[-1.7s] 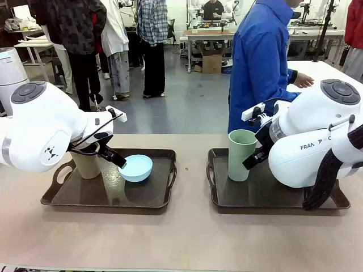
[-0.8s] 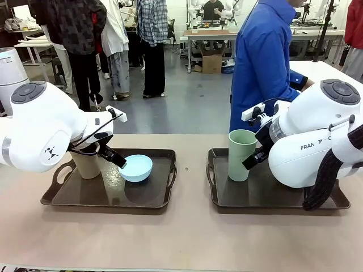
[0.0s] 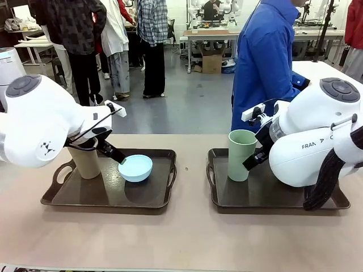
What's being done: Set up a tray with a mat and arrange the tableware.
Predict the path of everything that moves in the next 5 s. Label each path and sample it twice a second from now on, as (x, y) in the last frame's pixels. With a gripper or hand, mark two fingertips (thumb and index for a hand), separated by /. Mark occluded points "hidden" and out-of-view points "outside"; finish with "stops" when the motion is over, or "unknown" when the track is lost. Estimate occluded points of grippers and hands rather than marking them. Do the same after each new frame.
beige cloth mat: hidden hidden hidden (294, 86) (281, 91) (259, 97) (253, 106) (258, 116) (266, 121) (266, 121) (263, 119)
hand on the left: outside outside outside (297, 84)/(300, 93) (276, 87)/(278, 98) (248, 91)/(246, 104) (238, 99)/(234, 110) (239, 110)/(235, 117) (247, 111)/(241, 119) (247, 111)/(240, 118) (244, 109)/(239, 116)
hand on the right: outside outside outside (293, 76)/(299, 79) (283, 81)/(290, 84) (264, 87)/(271, 89) (263, 96)/(271, 99) (275, 108)/(283, 112) (281, 111)/(290, 114) (283, 111)/(292, 115) (279, 110)/(288, 114)
robot's left gripper: (123, 162)/(105, 150) (107, 167)/(86, 154) (99, 154)/(74, 149) (60, 126)/(45, 137) (41, 126)/(33, 147) (48, 121)/(40, 144) (49, 124)/(32, 145) (40, 136)/(18, 155) stops
robot's right gripper: (266, 155)/(246, 168) (298, 159)/(271, 169) (329, 158)/(297, 163) (338, 149)/(319, 138) outside outside outside/(362, 151) stops

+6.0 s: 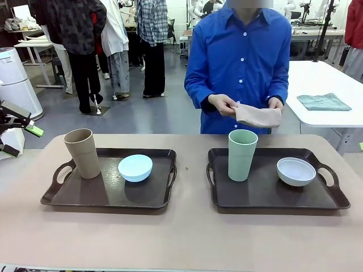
beige cloth mat: (258, 116) (247, 110) (244, 104) (241, 99) (240, 98) (247, 101) (257, 104) (256, 103) (254, 106) (254, 108) (255, 108)
hand on the left: (238, 105)/(235, 112) (242, 90)/(244, 95) (245, 85)/(242, 90) (244, 81)/(239, 86) (235, 84)/(232, 89) (238, 87)/(240, 91) (247, 80)/(251, 87) (247, 75)/(251, 87) (243, 77)/(249, 89) (242, 81)/(251, 91) (244, 84)/(253, 94)
hand on the right: (272, 108)/(281, 111) (260, 111)/(266, 119) (257, 102)/(260, 108) (255, 94)/(256, 99) (258, 85)/(257, 90) (259, 77)/(259, 83) (258, 80)/(261, 85) (253, 78)/(257, 83) (245, 80)/(252, 85) (244, 82)/(251, 86) (246, 83)/(252, 86)
robot's left gripper: (40, 136)/(19, 154) (48, 126)/(26, 142) (90, 98)/(68, 97) (160, 103)/(146, 95) (178, 119)/(174, 117) (182, 114)/(176, 111) (181, 130)/(184, 115) (200, 144)/(204, 129) (208, 144)/(211, 131) (210, 145)/(213, 132) (222, 157)/(225, 142)
robot's right gripper: outside/(361, 149) outside/(362, 147) outside/(362, 137) (361, 143)/(328, 138) (347, 139)/(318, 130) (350, 141)/(319, 134) (330, 148)/(302, 143) (326, 155)/(299, 152) (327, 158)/(300, 156) (326, 161)/(300, 159) (325, 166)/(298, 164)

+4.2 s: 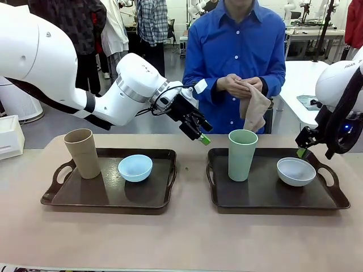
green cup: (242, 155) (242, 155) (242, 155) (242, 155) (243, 155) (244, 154) (244, 153) (244, 153) (246, 148) (255, 128) (261, 116)
pale gray bowl: (296, 172) (296, 172) (296, 172) (296, 172) (296, 172) (296, 172) (295, 172) (293, 171) (292, 165) (304, 151) (326, 135)
beige cloth mat: (254, 107) (255, 108) (254, 108) (250, 108) (248, 107) (247, 106) (250, 93) (240, 94) (234, 93) (246, 93) (251, 92)
hand on the left: (241, 79)/(249, 90) (243, 83)/(252, 92) (243, 85)/(252, 94) (240, 89)/(248, 95) (241, 85)/(247, 94) (228, 82)/(233, 90) (211, 74)/(215, 79) (223, 55)/(225, 61) (242, 47)/(241, 56) (244, 61)/(244, 69) (236, 66)/(238, 73)
hand on the right: (243, 81)/(252, 86) (244, 82)/(251, 86) (250, 83)/(254, 87) (258, 84)/(258, 88) (255, 86)/(259, 90) (277, 83)/(278, 88) (306, 81)/(301, 87) (290, 99)/(284, 105) (268, 95)/(271, 103) (254, 67)/(256, 73) (267, 59)/(270, 64)
robot's left gripper: (209, 143)/(211, 130) (214, 148)/(217, 134) (223, 161)/(226, 146) (227, 161)/(229, 146) (233, 167)/(236, 151) (240, 171)/(243, 156) (248, 166)/(248, 162) (245, 168)/(247, 159) (245, 167)/(247, 155) (255, 147)/(256, 133) (261, 136)/(261, 119)
robot's right gripper: (327, 158)/(300, 156) (325, 164)/(299, 162) (324, 167)/(298, 164) (318, 171)/(292, 169) (316, 171)/(290, 169) (316, 172)/(291, 170) (305, 175)/(299, 175) (304, 175)/(300, 175) (302, 172)/(301, 172) (313, 159)/(312, 159) (341, 136)/(339, 136)

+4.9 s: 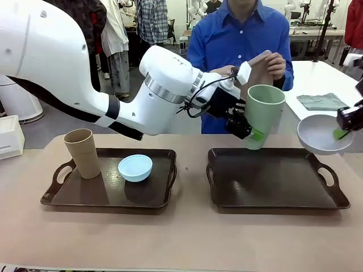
beige cloth mat: (254, 90) (240, 101) (237, 103) (239, 103) (248, 102) (267, 129) (281, 157) (280, 177) (280, 189) stops
hand on the left: (235, 67)/(237, 75) (239, 61)/(239, 68) (237, 63)/(236, 70) (228, 69)/(228, 74) (211, 72)/(210, 78) (211, 118)/(213, 125) (213, 154)/(215, 162) (208, 158)/(207, 168) (206, 155)/(203, 165) (205, 142)/(202, 149) (204, 129)/(201, 133)
hand on the right: (267, 57)/(269, 62) (269, 70)/(272, 74) (250, 65)/(249, 70) (251, 71)/(249, 76) (302, 63)/(296, 71) (335, 111)/(330, 121) (348, 151)/(348, 164) (338, 157)/(346, 173) (327, 155)/(338, 171) (312, 139)/(321, 149) (297, 124)/(303, 128)

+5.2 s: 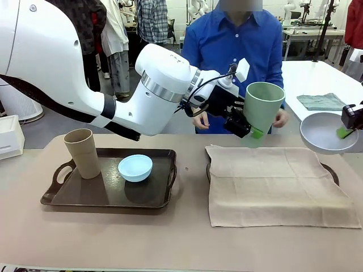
green cup: (261, 114) (259, 116) (247, 129) (244, 142) (246, 144) (247, 150) stops
pale gray bowl: (329, 133) (328, 134) (315, 138) (301, 153) (298, 160) (292, 165) (294, 167) (296, 171) stops
teal cloth mat: (324, 102) (324, 102) (324, 102) (324, 102) (324, 102) (324, 102) (324, 102) (324, 102) (324, 102) (322, 100) (305, 86)
hand on the left: (208, 124)/(205, 128) (202, 131)/(197, 134) outside outside outside (233, 130)/(231, 136) (269, 118)/(266, 124) (301, 105)/(298, 111) (322, 98)/(320, 109) (324, 96)/(326, 105) (311, 83)/(314, 91)
hand on the right: (277, 118)/(274, 125) (270, 131)/(273, 135) (272, 133)/(275, 138) (271, 133)/(274, 138) (263, 128)/(264, 134) (253, 117)/(254, 123) (267, 100)/(271, 103) (285, 88)/(292, 89) (301, 88)/(309, 89) (307, 89)/(315, 91) (300, 77)/(306, 79)
robot's left gripper: (260, 135)/(260, 118) (259, 137)/(259, 120) (248, 149)/(251, 133) (245, 160)/(249, 146) (247, 162)/(250, 147) (248, 167)/(251, 152) (247, 170)/(250, 155) (246, 170)/(249, 155) (244, 169)/(243, 155) (231, 166)/(227, 154) (200, 155)/(192, 144)
robot's right gripper: (342, 136)/(341, 136) (342, 137)/(340, 137) (325, 142)/(324, 142) (312, 157)/(311, 157) (309, 164)/(308, 163) (303, 170)/(302, 170) (306, 170)/(302, 170) (319, 172)/(299, 169) (324, 164)/(303, 161) (347, 161)/(322, 159) outside/(336, 155)

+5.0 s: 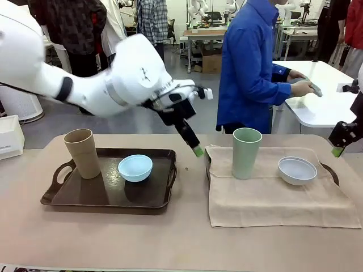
teal cloth mat: (305, 86) (288, 92) (255, 99) (219, 98) (188, 96) (171, 100) (154, 104) (137, 106) (136, 107) (144, 110) (136, 112)
hand on the left: (311, 83)/(314, 91) (279, 91)/(281, 97) (238, 95)/(239, 101) (200, 94)/(200, 99) (172, 87)/(171, 94) (158, 90)/(154, 96) (144, 93)/(137, 98) (127, 94)/(119, 100) (124, 95)/(115, 102) (131, 97)/(122, 104) (120, 98)/(112, 107)
hand on the right: (300, 77)/(306, 79) (288, 80)/(294, 82) (263, 89)/(269, 90) (229, 89)/(237, 94) (199, 88)/(204, 95) (183, 93)/(188, 101) (166, 98)/(171, 107) (150, 99)/(156, 108) (150, 99)/(156, 108) (159, 101)/(165, 111) (151, 103)/(158, 113)
robot's left gripper: (200, 155)/(192, 144) (168, 133)/(150, 124) (168, 133)/(151, 124) (168, 133)/(151, 124) (164, 134)/(146, 126) (120, 124)/(104, 120) (58, 104)/(41, 108) (20, 108)/(17, 123) outside/(0, 146) outside outside
robot's right gripper: outside/(336, 155) outside/(359, 148) outside/(360, 148) outside/(360, 148) outside/(359, 148) outside/(358, 142) outside outside outside outside outside

